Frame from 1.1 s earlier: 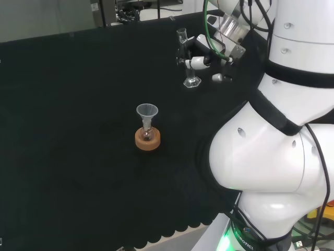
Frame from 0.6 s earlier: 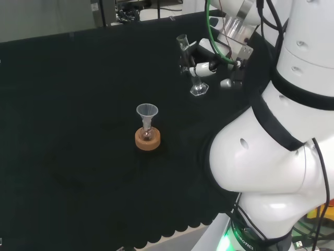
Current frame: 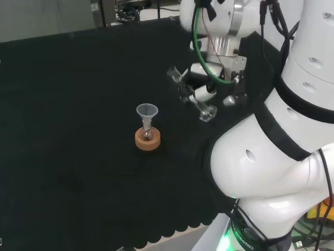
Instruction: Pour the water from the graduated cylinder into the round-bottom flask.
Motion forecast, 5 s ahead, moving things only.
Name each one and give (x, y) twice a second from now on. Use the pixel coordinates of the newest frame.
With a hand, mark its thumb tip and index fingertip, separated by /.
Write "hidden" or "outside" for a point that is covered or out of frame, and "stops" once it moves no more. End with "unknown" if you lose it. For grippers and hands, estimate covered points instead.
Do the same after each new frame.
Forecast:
clear glass graduated cylinder: (191, 94) (192, 108) (189, 111) (186, 112) (186, 112) (186, 110) (186, 108) (187, 107) (187, 107) (189, 105) (187, 103)
five-fingered robot hand: (185, 99)/(181, 88) (188, 115)/(182, 104) (185, 118)/(178, 107) (183, 119)/(175, 108) (183, 119)/(175, 108) (184, 117)/(175, 106) (184, 115)/(174, 105) (185, 114)/(174, 105) (185, 114)/(174, 105) stops

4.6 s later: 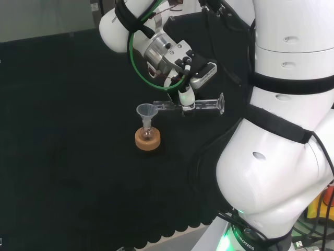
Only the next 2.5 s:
clear glass graduated cylinder: (189, 105) (187, 103) (185, 101) (183, 99) (183, 97) (184, 96)
five-fingered robot hand: (188, 112)/(177, 104) (186, 111)/(174, 103) (183, 110)/(172, 102) (182, 108)/(170, 100) (182, 107)/(171, 98) (183, 105)/(171, 96)

